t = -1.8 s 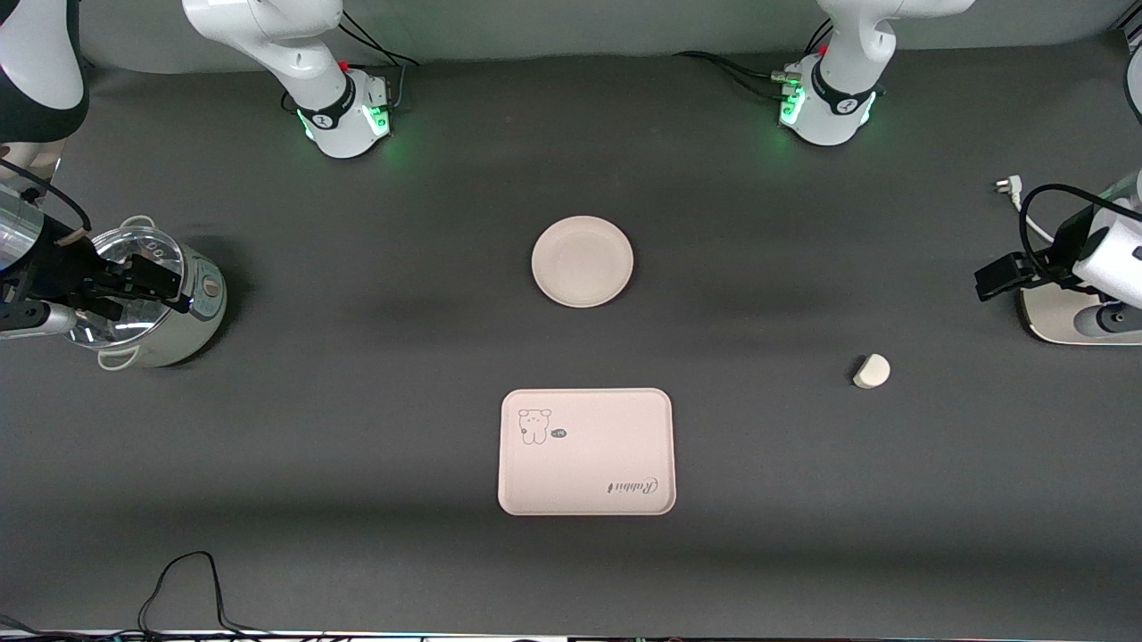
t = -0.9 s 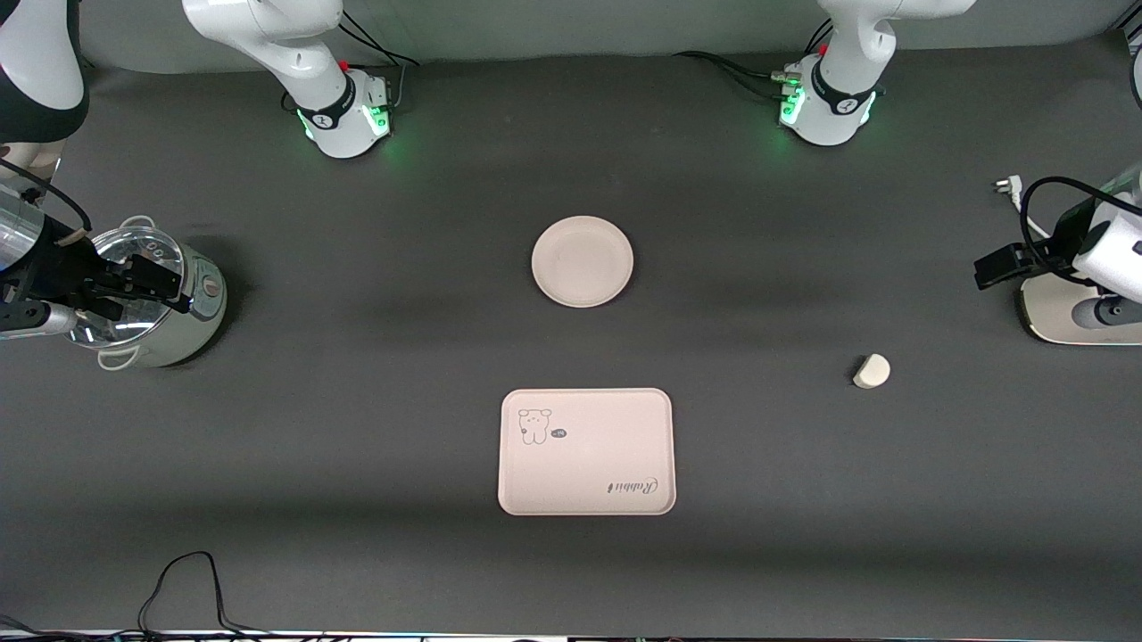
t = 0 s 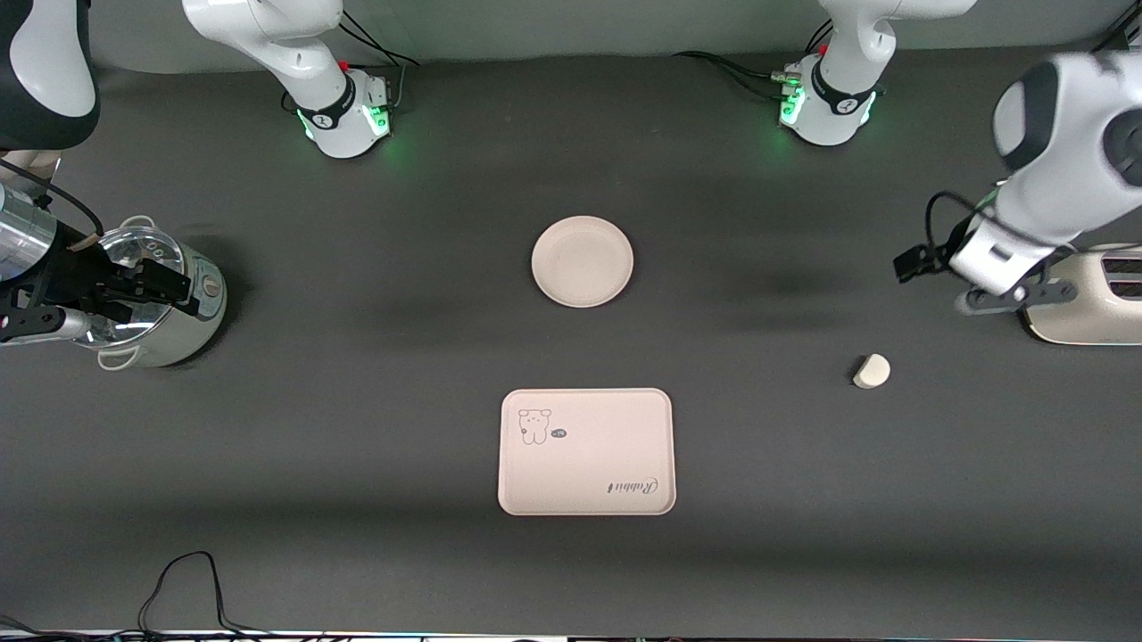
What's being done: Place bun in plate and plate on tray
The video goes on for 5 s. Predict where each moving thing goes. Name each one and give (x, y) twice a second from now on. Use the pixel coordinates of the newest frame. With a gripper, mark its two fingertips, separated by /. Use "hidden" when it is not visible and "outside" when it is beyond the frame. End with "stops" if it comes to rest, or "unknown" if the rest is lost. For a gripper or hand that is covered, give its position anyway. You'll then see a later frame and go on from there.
small white bun: (871, 371) (871, 371) (871, 371) (876, 368) (898, 354) (936, 312) (960, 233) (810, 221) hidden hidden hidden
robot's left gripper: (904, 277)/(963, 270) (862, 343)/(913, 338) (851, 366)/(898, 361) (858, 375)/(886, 371) (865, 369)/(884, 366) (923, 322)/(945, 319) (977, 219)/(1002, 216) (787, 225)/(811, 219) (613, 235)/(633, 228) (569, 256)/(586, 250) (561, 260)/(586, 250)
robot's right gripper: (133, 317)/(195, 310) (179, 335)/(238, 324) (254, 353)/(307, 338) (297, 356)/(348, 339) (324, 352)/(375, 333) (323, 353)/(375, 335) (330, 354)/(382, 335) (339, 363)/(391, 344) (367, 361)/(418, 341) (381, 363)/(432, 343) (384, 363)/(434, 344)

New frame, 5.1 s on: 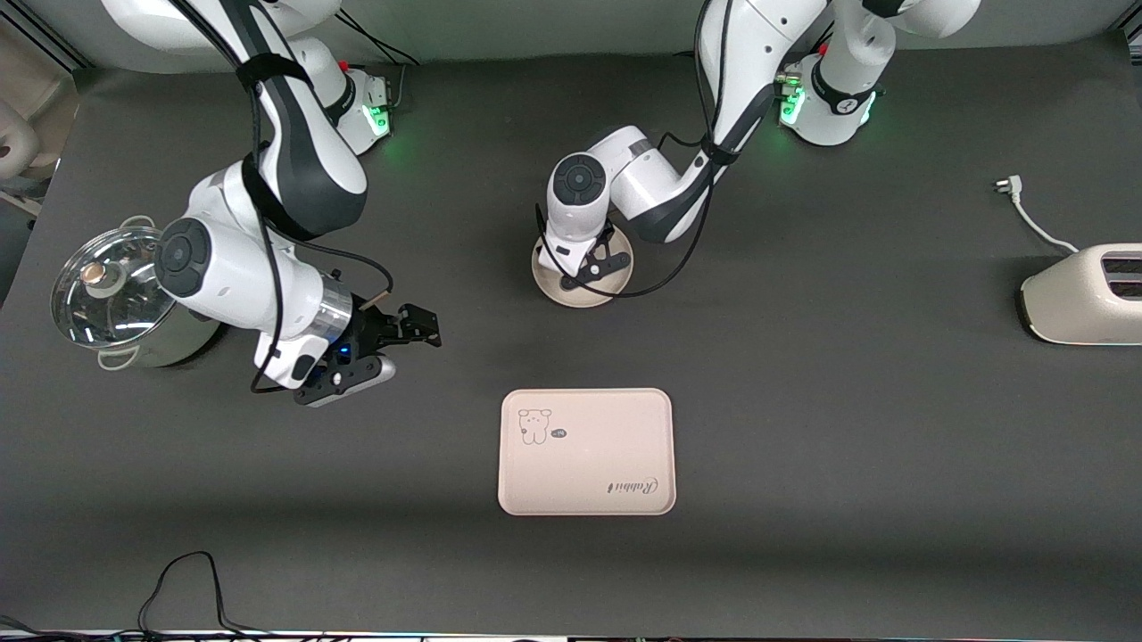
small white bun: hidden hidden (569, 262) (569, 262) (569, 262) (562, 264) (557, 266) (553, 271) (546, 303) (548, 374) (550, 444)
round beige plate: (582, 260) (582, 260) (582, 260) (582, 260) (582, 260) (575, 264) (569, 264) (566, 269) (560, 303) (563, 376) (566, 449)
robot's left gripper: (559, 261)/(588, 249) (564, 272)/(606, 252) (724, 337)/(773, 311) (884, 345)/(942, 326) (950, 308)/(1018, 293) (969, 289)/(1042, 277) (970, 281)/(1046, 270) (975, 279)/(1051, 268) (986, 284)/(1062, 272) (991, 283)/(1065, 270) (978, 273)/(1052, 263)
robot's right gripper: (387, 361)/(437, 342) (426, 353)/(475, 331) (440, 347)/(488, 325) (485, 318)/(527, 295) (504, 299)/(543, 279) (513, 290)/(538, 278) (524, 283)/(526, 282) (519, 285)/(521, 285) (505, 319)/(507, 318) (523, 396)/(525, 396) (510, 449)/(512, 449)

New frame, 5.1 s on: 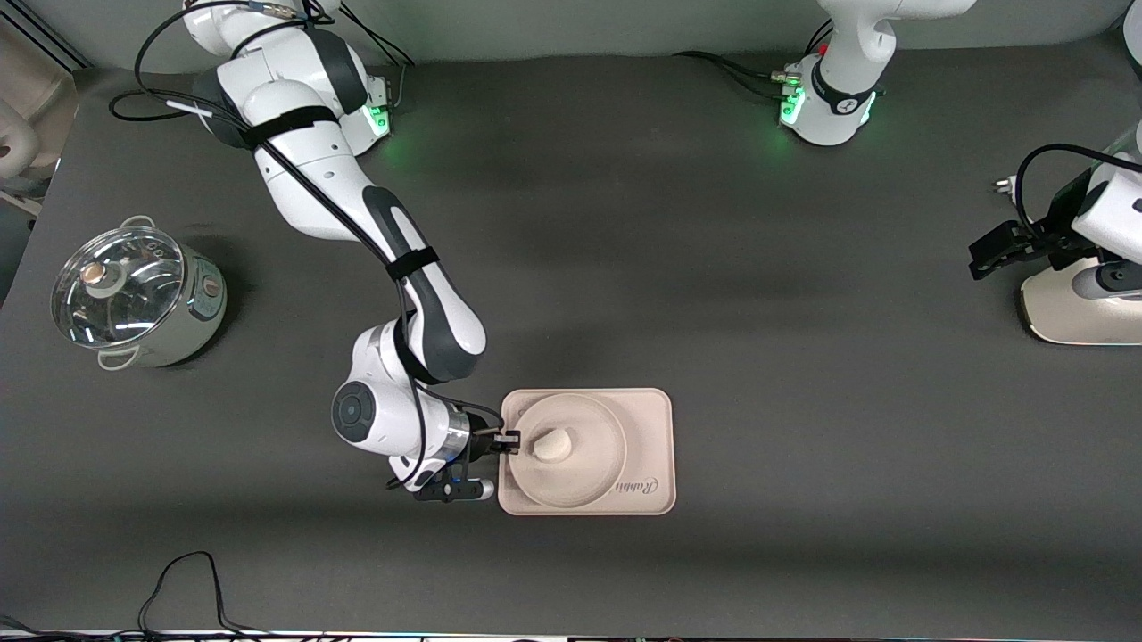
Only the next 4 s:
small white bun: (551, 444) (568, 440) (575, 440) stops
robot's right gripper: (513, 449)/(515, 449) (527, 445)/(529, 445) (515, 449)/(543, 447) (479, 451)/(527, 446) (316, 400)/(376, 396) (203, 369)/(268, 371) (131, 341)/(193, 345) (125, 309)/(190, 309) (136, 297)/(201, 295)

